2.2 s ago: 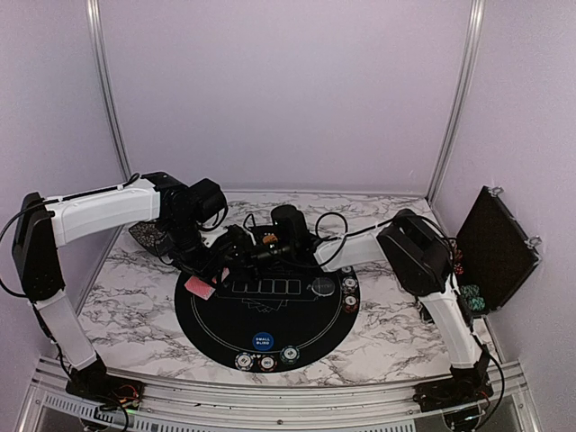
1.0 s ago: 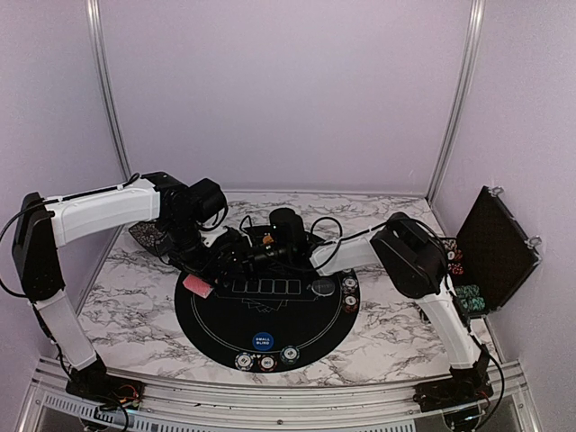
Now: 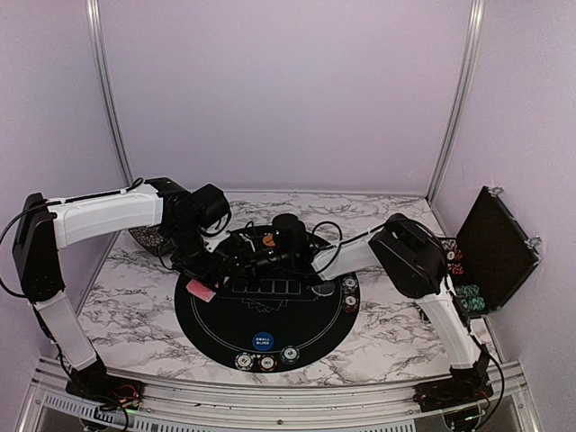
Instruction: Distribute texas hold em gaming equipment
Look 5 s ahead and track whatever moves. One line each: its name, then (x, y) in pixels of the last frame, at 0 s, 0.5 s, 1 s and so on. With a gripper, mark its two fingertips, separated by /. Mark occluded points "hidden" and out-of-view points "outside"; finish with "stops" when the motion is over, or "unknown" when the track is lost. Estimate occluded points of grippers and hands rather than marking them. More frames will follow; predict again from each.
right gripper: (214, 274)/(221, 285) (214, 274)/(221, 285) (215, 274)/(222, 285) (216, 274)/(223, 285) (216, 274)/(223, 285) (218, 272)/(224, 283) (218, 272)/(224, 283) (218, 270)/(224, 280) (218, 268)/(224, 278) stops

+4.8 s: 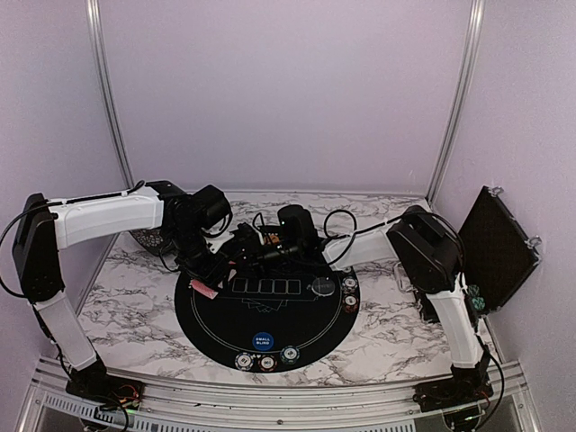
right gripper: (220, 266)/(225, 275) (223, 265)/(228, 273) (227, 264)/(231, 272) (230, 263)/(234, 271) stops

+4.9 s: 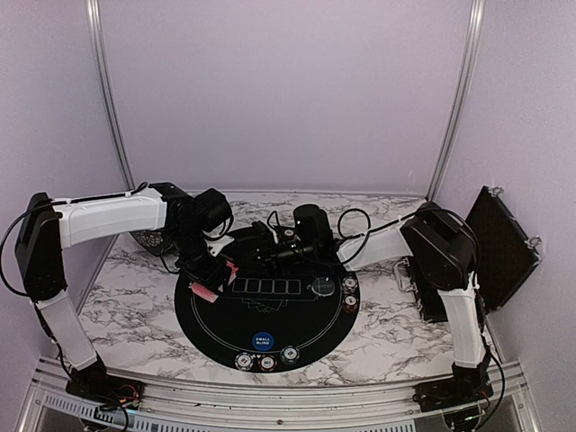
red-backed playing card: (220, 273) (220, 273) (222, 272) (227, 270) (237, 265) (255, 265) (262, 275) (248, 299) (235, 316) (232, 323) (232, 326)
right gripper: (234, 263)/(238, 270) (234, 265)/(237, 269) (236, 264)/(238, 267) (243, 261)/(244, 263) (253, 256)/(255, 259) (271, 255)/(273, 257) (278, 264)/(279, 267) (263, 288)/(264, 290) (249, 303)/(251, 306) (246, 310)/(248, 313) (246, 309)/(251, 316)

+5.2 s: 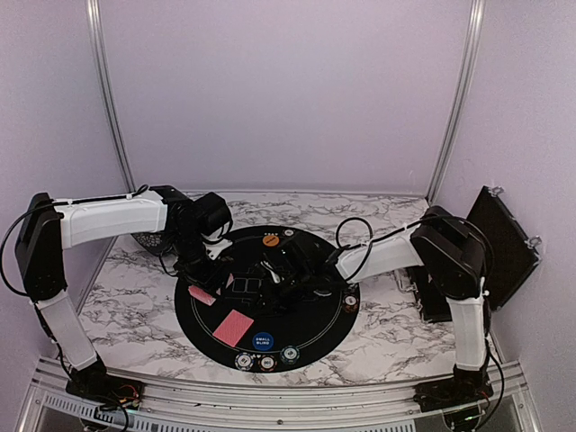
red-backed playing card: (212, 281) (212, 281) (212, 283) (217, 278) (219, 276) (220, 275) (220, 275) (222, 274) (224, 272) stops
right gripper: (247, 307)/(253, 316) (257, 288)/(264, 297) (244, 262)/(250, 272) (236, 262)/(242, 273) (231, 263)/(237, 274) (227, 265)/(233, 276) (228, 266)/(234, 276) (229, 265)/(236, 275) (233, 262)/(239, 272) (236, 260)/(242, 269) (241, 259)/(246, 267)

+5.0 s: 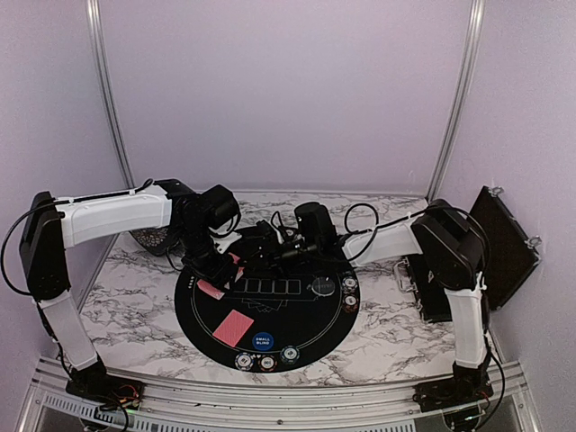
red-backed playing card: (228, 270) (229, 269) (229, 269) (229, 269) (230, 267) (236, 262) (244, 253) (258, 244) (251, 229) (249, 233) (248, 231)
right gripper: (240, 259)/(246, 267) (244, 256)/(249, 265) (243, 257)/(248, 264) (241, 259)/(245, 263) (242, 257)/(244, 260) (250, 252)/(252, 255) (258, 244)/(260, 246) (272, 235)/(274, 238) (264, 220)/(266, 222) (259, 223)/(261, 226) (258, 222)/(259, 225)

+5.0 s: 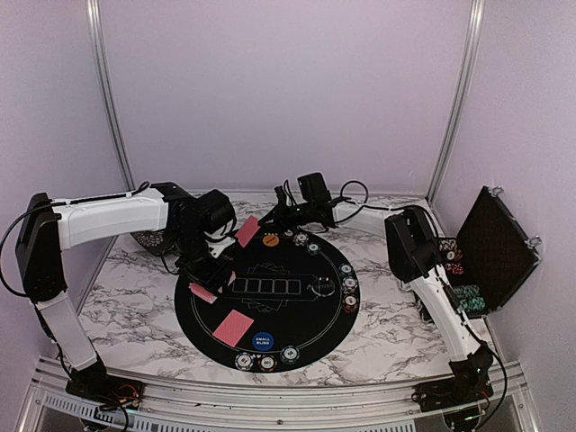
red-backed card deck: (212, 282) (212, 282) (212, 282) (212, 282) (212, 282) (214, 281) (219, 279) (227, 278) stops
left gripper: (221, 293)/(217, 296) (221, 293)/(217, 296) (221, 293)/(217, 296) (221, 293)/(217, 296) (221, 293)/(217, 296) (222, 293)/(218, 295) (228, 291)/(223, 293) (236, 291)/(231, 293) stops
right gripper: (257, 222)/(259, 225) (259, 218)/(264, 224) (261, 214)/(269, 222) (251, 218)/(266, 225) (252, 216)/(269, 224) (261, 214)/(274, 221) (267, 231)/(274, 241) (256, 249)/(264, 258) (252, 251)/(259, 261) (250, 257)/(256, 267) (247, 261)/(253, 271)

